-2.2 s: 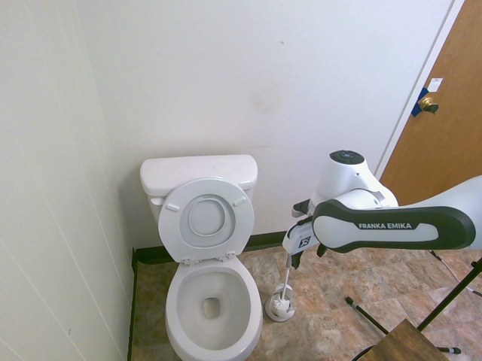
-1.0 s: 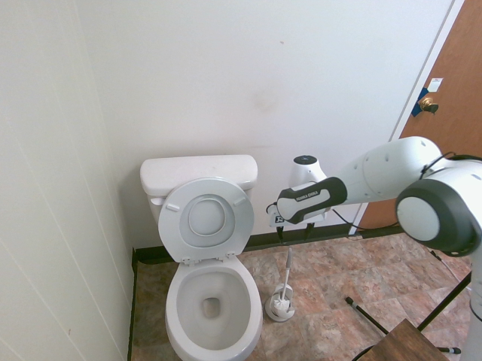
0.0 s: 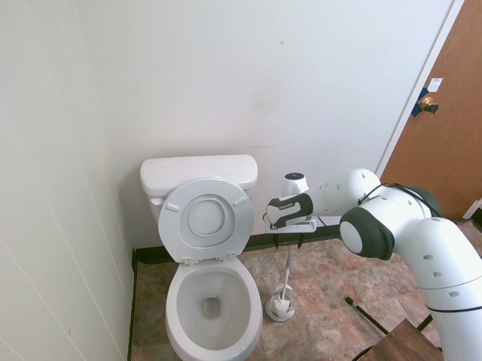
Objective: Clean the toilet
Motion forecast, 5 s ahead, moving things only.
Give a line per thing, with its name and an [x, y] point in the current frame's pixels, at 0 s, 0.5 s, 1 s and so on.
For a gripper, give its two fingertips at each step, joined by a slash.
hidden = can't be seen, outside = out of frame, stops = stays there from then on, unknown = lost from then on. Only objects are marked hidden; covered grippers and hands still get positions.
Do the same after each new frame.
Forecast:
white toilet brush: [285, 283] [285, 283] [285, 283] [285, 283] [285, 283] [285, 283] [287, 283] [294, 280] [301, 266] [304, 247] [298, 233]
robot gripper: [277, 250]/[298, 249] [278, 254]/[298, 254] [278, 257]/[298, 258] [279, 260]/[298, 260] [283, 260]/[295, 260] [287, 260]/[292, 260] [288, 262]/[293, 261] [296, 258]/[301, 257] [304, 242]/[309, 242] [307, 222]/[313, 221] [303, 206]/[309, 205]

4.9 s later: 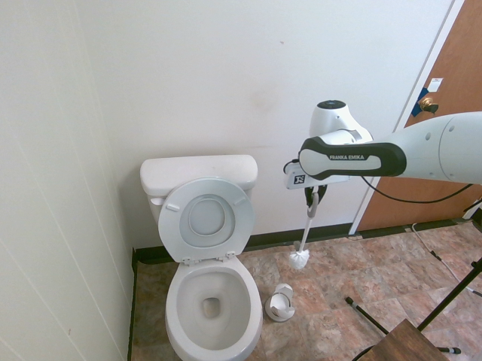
white toilet brush: [306, 233] [274, 237] [233, 261] [217, 269] [207, 277] [205, 284] [206, 294] [216, 303] [231, 291] [233, 281] [221, 273]
robot gripper: [310, 207]/[316, 206] [280, 210]/[286, 208] [238, 235]/[244, 234] [221, 248]/[226, 246] [208, 258]/[213, 257] [203, 268]/[208, 267] [205, 281]/[210, 279] [216, 293]/[221, 291] [233, 282]/[239, 280] [237, 268]/[242, 266] [223, 258]/[228, 256]

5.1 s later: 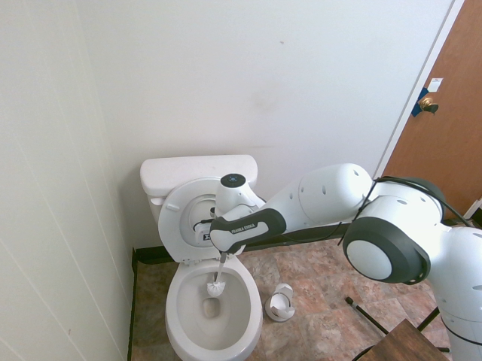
white toilet brush: [219, 272] [211, 275] [213, 274] [228, 264] [253, 252] [279, 239] [292, 244] [295, 262] [289, 274] [289, 279] [285, 281]
robot gripper: [221, 256]/[226, 255] [211, 262]/[216, 260] [212, 261]/[218, 260] [229, 250]/[235, 249] [256, 235]/[262, 234] [283, 220]/[289, 219] [295, 225]/[301, 224] [297, 243]/[303, 243] [291, 253]/[297, 253] [290, 259]/[295, 259] [285, 259]/[291, 259]

